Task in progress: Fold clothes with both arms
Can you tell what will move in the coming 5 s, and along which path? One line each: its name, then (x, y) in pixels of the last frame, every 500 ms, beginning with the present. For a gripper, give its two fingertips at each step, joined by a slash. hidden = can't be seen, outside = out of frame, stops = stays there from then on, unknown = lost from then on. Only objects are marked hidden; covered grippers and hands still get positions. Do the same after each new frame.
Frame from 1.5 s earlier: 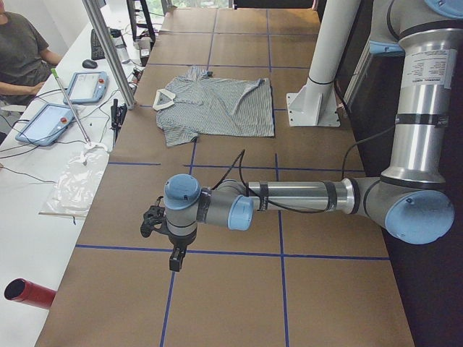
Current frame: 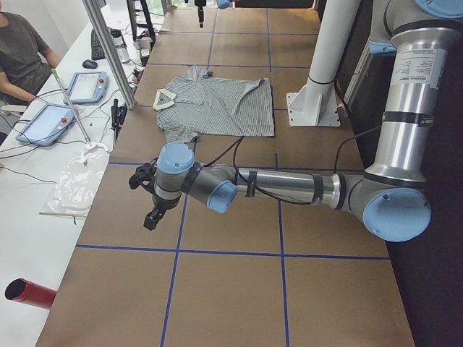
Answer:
robot's left gripper: (152, 226)/(169, 207) (150, 219)/(165, 199) (149, 217)/(164, 197) (149, 217)/(164, 197) (149, 217)/(164, 197) (149, 217)/(164, 197) (149, 217)/(164, 196) (149, 217)/(164, 197) (149, 217)/(164, 197) (147, 214)/(162, 194) (153, 182)/(163, 163)
robot's right gripper: (202, 31)/(201, 26) (192, 59)/(192, 53) (194, 68)/(194, 61) (196, 70)/(196, 63) (196, 70)/(196, 66) (197, 69)/(197, 69) (193, 68)/(193, 68) (192, 68)/(192, 68) (190, 82)/(190, 82) (184, 90)/(184, 87) (190, 86)/(190, 79)

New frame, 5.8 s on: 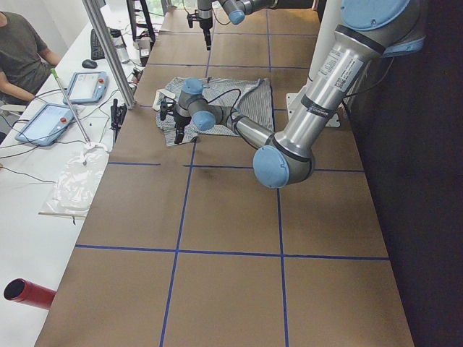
robot's left gripper: (177, 144)/(178, 130) (173, 147)/(173, 134) (171, 150)/(171, 138) (170, 150)/(171, 139) (170, 147)/(170, 140) (169, 139)/(169, 139) (176, 120)/(176, 120) (184, 111)/(184, 111) (181, 110)/(180, 109) (183, 110)/(181, 100) (195, 112)/(194, 99)
robot's right gripper: (209, 52)/(207, 43) (214, 49)/(211, 42) (214, 49)/(212, 42) (214, 49)/(212, 42) (214, 49)/(212, 42) (214, 49)/(212, 42) (214, 49)/(212, 42) (214, 49)/(212, 42) (214, 49)/(212, 42) (216, 49)/(214, 42) (221, 48)/(222, 41)

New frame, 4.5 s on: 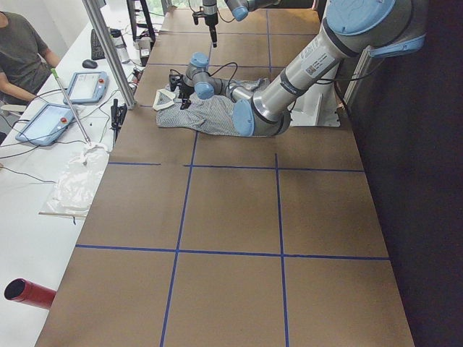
robot's left gripper: (183, 110)/(181, 100) (195, 112)/(194, 99) (208, 114)/(209, 100) (212, 114)/(213, 100) (213, 114)/(214, 100) (214, 117)/(215, 103) (214, 118)/(215, 104) (214, 118)/(215, 104) (215, 118)/(215, 104) (215, 117)/(216, 103) (228, 119)/(227, 105)
robot's right gripper: (216, 49)/(214, 42) (221, 48)/(222, 41) (234, 60)/(235, 54) (253, 75)/(253, 68) (263, 82)/(263, 75) (264, 84)/(264, 77) (267, 85)/(267, 77) (268, 84)/(269, 78) (269, 84)/(269, 81) stops

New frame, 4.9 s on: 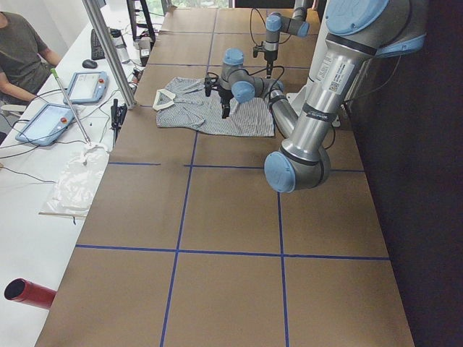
striped polo shirt: (216, 106) (216, 106) (216, 106) (216, 106) (216, 106) (216, 106) (216, 106) (216, 106) (218, 104) (223, 106) (227, 107)
robot's left gripper: (225, 119)/(223, 105) (255, 125)/(249, 112) (267, 133)/(259, 122) (274, 136)/(266, 126) (275, 138)/(267, 128) (276, 139)/(268, 130) (275, 138)/(271, 133) (274, 135)/(274, 135) (276, 128)/(276, 128) (294, 114)/(294, 114) (306, 105)/(306, 105)
robot's right gripper: (269, 80)/(269, 80) (270, 79)/(270, 78) (271, 79)/(271, 79) (271, 79)/(271, 79) (271, 79)/(271, 79) (271, 79)/(271, 78) (271, 78)/(271, 78) (271, 78)/(271, 78) (273, 75)/(273, 75) (279, 67)/(279, 67) (285, 60)/(285, 60)

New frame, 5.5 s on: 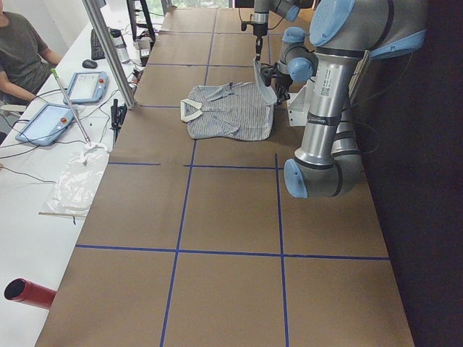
striped polo shirt: (232, 109) (226, 110) (220, 111) (217, 111) stops
robot's left gripper: (279, 105)/(279, 104) (246, 113)/(245, 113) (208, 124)/(208, 124) (196, 133)/(196, 133) (196, 131)/(196, 131) (196, 130)/(196, 126) (198, 132)/(195, 118) (203, 124)/(199, 110) (205, 121)/(201, 106) stops
robot's right gripper: (259, 62)/(259, 62) (226, 64)/(226, 64) (210, 69)/(210, 69) (199, 74)/(199, 74) (195, 75)/(195, 75) (195, 76)/(196, 75) (196, 76)/(199, 71) (220, 78)/(222, 72) (232, 84)/(234, 78) (235, 85)/(236, 81) (235, 84)/(236, 84)

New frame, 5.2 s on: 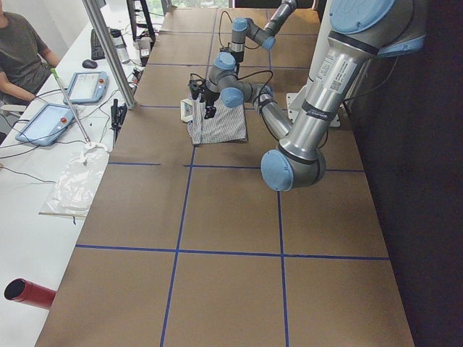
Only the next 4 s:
striped polo shirt: (216, 114) (226, 106) (236, 99) (245, 93) stops
robot's left gripper: (206, 119)/(202, 104) (206, 118)/(203, 103) (208, 117)/(204, 102) (216, 115)/(212, 100) (246, 115)/(240, 103) (268, 119)/(259, 109) (269, 123)/(260, 113) (264, 122)/(259, 116) (257, 118)/(257, 118)
robot's right gripper: (236, 83)/(236, 83) (248, 77)/(248, 77) (271, 69)/(271, 69) (282, 67)/(282, 65) (271, 60)/(271, 57) (257, 53)/(258, 51) stops

